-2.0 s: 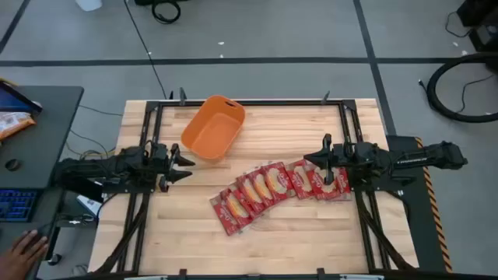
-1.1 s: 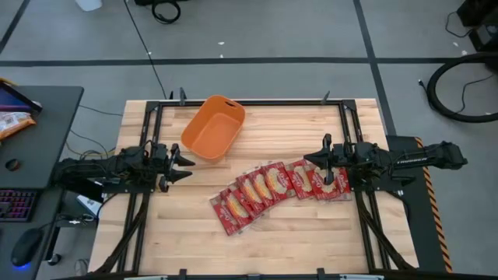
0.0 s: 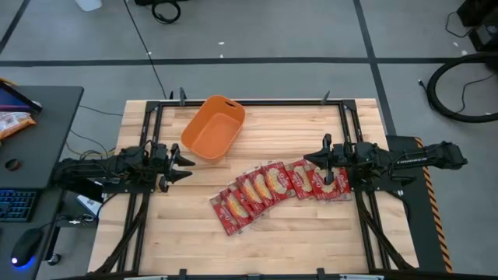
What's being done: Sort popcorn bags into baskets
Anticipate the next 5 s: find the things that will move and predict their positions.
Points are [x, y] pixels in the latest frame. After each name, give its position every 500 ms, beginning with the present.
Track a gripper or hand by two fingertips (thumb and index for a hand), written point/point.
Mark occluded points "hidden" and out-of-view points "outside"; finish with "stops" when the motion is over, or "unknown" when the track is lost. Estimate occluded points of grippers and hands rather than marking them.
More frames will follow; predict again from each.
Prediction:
robot's left gripper: [195, 165]/[193, 173] [191, 157]/[189, 165] [189, 145]/[189, 152] [188, 143]/[188, 151] [182, 134]/[184, 142] [180, 130]/[182, 138] [173, 124]/[177, 132] [169, 121]/[173, 128] [168, 120]/[172, 128] [168, 120]/[172, 128] [171, 122]/[175, 130]
robot's right gripper: [304, 156]/[304, 156] [312, 145]/[312, 144] [319, 133]/[319, 132] [293, 137]/[294, 136] [282, 154]/[282, 154] [273, 182]/[273, 181] [269, 202]/[269, 195] [277, 210]/[277, 200] [285, 207]/[288, 196] [282, 200]/[284, 192] [283, 195]/[283, 194]

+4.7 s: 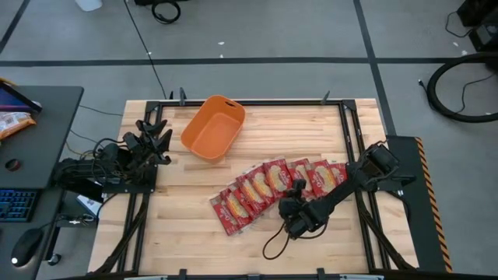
red popcorn bag: [279, 178] [282, 183] hidden hidden hidden hidden hidden [216, 138] stops
red popcorn bag: [264, 184] [266, 180] [268, 179] [269, 180] stops
robot's left gripper: [168, 120]/[172, 128] [174, 124]/[178, 132] [189, 146]/[188, 154] [191, 151]/[190, 158] [191, 146]/[191, 153] [191, 146]/[191, 153] [191, 146]/[191, 153] [190, 144]/[191, 151] [185, 135]/[189, 142] stops
robot's right gripper: [284, 196]/[284, 193] [277, 188]/[277, 188] [263, 155]/[263, 155] [242, 131]/[242, 131] [231, 120]/[231, 120] [228, 119]/[228, 118] [213, 138]/[214, 131] [239, 163]/[239, 154] [242, 190]/[244, 181] [245, 198]/[248, 189] [246, 200]/[249, 191]

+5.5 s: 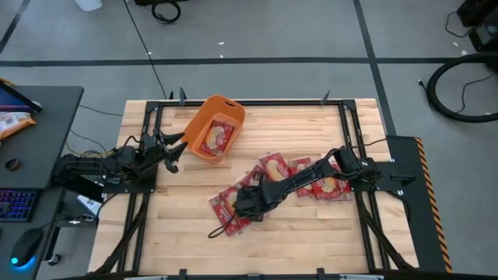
red popcorn bag: [261, 186] [257, 192] hidden [235, 137] [230, 133] [223, 131] [216, 131] [212, 131] [215, 127] [218, 122] [220, 126]
hand on the right: outside outside outside outside [303, 278]/[305, 275] [284, 278]/[285, 275] [252, 278]/[251, 275] [234, 278]/[233, 273] [235, 278]/[233, 271] [236, 278]/[231, 272] [239, 278]/[234, 273]
robot's left gripper: [185, 134]/[188, 141] [185, 134]/[188, 141] [190, 148]/[190, 157] [188, 141]/[190, 149] [181, 132]/[185, 141] [179, 131]/[184, 140] [179, 131]/[184, 140] [180, 131]/[184, 140] [181, 132]/[185, 141] [181, 132]/[185, 141] [182, 136]/[186, 145]
robot's right gripper: [253, 196]/[253, 195] [252, 196]/[252, 196] [241, 175]/[241, 175] [240, 144]/[240, 143] [224, 127]/[224, 127] [217, 123]/[217, 123] [211, 126]/[211, 126] [206, 126]/[206, 126] [208, 119]/[208, 119] [215, 118]/[215, 118] [213, 116]/[212, 116]

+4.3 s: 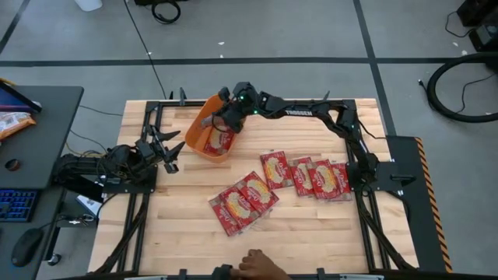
red popcorn bag: [218, 120] [219, 124] [221, 129] stops
robot's right gripper: [213, 115]/[212, 114] [212, 115]/[212, 115] [216, 120]/[215, 119] [225, 124]/[222, 118] [244, 143]/[244, 138] [265, 169]/[268, 163] [279, 175]/[282, 170] [279, 170]/[284, 164] [265, 173]/[272, 164] [263, 173]/[271, 165] [266, 177]/[272, 169]

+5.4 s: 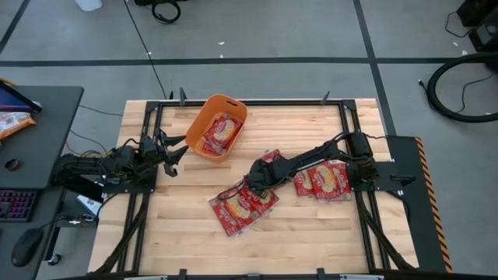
red popcorn bag: [275, 169] [262, 164] [250, 158] [239, 151] [228, 144] [222, 137] [219, 134] stops
robot's left gripper: [186, 137]/[189, 145] [187, 138]/[189, 146] [188, 140]/[191, 149] [194, 156]/[194, 162] [192, 151]/[193, 159] [185, 142]/[189, 151] [185, 148]/[188, 158] [185, 148]/[188, 158] [178, 143]/[181, 153] stops
robot's right gripper: [267, 178]/[268, 177] [260, 178]/[260, 177] [248, 159]/[248, 159] [248, 139]/[248, 139] [222, 131]/[222, 131] [219, 124]/[219, 123] [227, 128]/[226, 125] [236, 131]/[235, 125] [269, 160]/[271, 153] [292, 177]/[297, 171] [294, 183]/[298, 178]

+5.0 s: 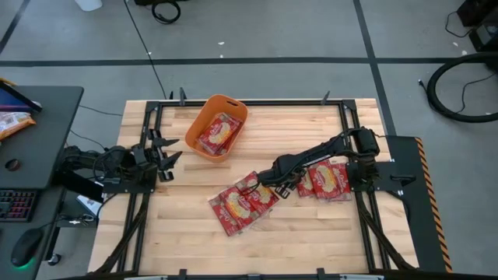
red popcorn bag: [304, 177] [293, 171] [262, 141] [245, 131] [233, 128] [221, 124] [219, 128] stops
hand on the right: outside outside outside outside outside [268, 278]/[270, 275] [251, 278]/[250, 272] [251, 278]/[249, 275] outside outside outside
robot's left gripper: [179, 140]/[182, 150] [179, 140]/[182, 150] [179, 140]/[182, 150] [182, 138]/[186, 147] [185, 152]/[186, 163] [183, 151]/[185, 162] [182, 151]/[184, 162] [183, 149]/[185, 160] [182, 143]/[186, 153] [179, 135]/[183, 145] [181, 137]/[184, 146]
robot's right gripper: [294, 183]/[298, 178] [283, 178]/[283, 177] [262, 146]/[262, 146] [230, 131]/[230, 130] [225, 131]/[225, 130] [228, 132]/[227, 131] [224, 135]/[224, 134] [224, 135]/[222, 132] [228, 129]/[226, 123] [247, 140]/[247, 135] [285, 158]/[287, 152]

